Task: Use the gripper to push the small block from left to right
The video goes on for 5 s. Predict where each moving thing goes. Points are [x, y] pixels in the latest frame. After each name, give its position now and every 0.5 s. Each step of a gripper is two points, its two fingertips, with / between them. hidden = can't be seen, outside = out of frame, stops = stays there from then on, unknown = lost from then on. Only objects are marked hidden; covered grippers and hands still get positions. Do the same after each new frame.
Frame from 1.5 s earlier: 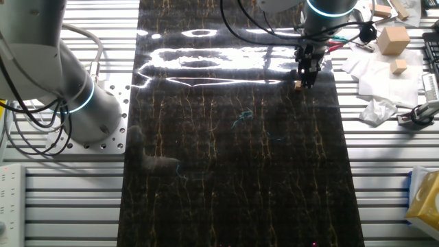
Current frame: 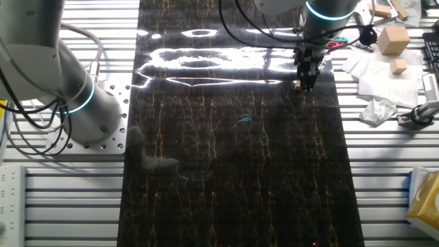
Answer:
small wooden block: [298, 85] [298, 84] [298, 83] [298, 83] [298, 81] [297, 78] [296, 75] [295, 74] [294, 74] [293, 69] [292, 67]
gripper: [297, 69]/[302, 91] [297, 69]/[302, 92] [298, 66]/[302, 89] [299, 63]/[303, 86] [300, 61]/[303, 84] [300, 58]/[303, 81] [300, 55]/[302, 78] [298, 55]/[300, 78] [297, 55]/[298, 78] [297, 50]/[298, 74] [297, 47]/[297, 70]

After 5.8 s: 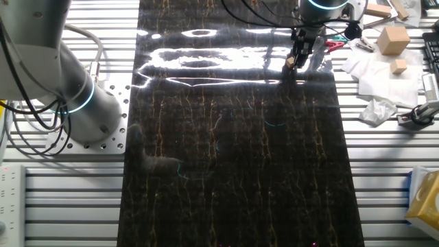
small wooden block: [290, 62] [289, 58] [288, 56] [288, 56] [288, 56] [287, 56] [286, 54] [286, 51] [286, 47] [287, 44] [286, 42]
gripper: [298, 43]/[296, 66] [297, 40]/[295, 62] [297, 35]/[294, 58] [296, 36]/[295, 58] [296, 38]/[295, 60] [293, 41]/[291, 63] [293, 38]/[290, 61] [293, 34]/[289, 56] [295, 30]/[291, 52] [297, 26]/[292, 48] [298, 24]/[293, 46]

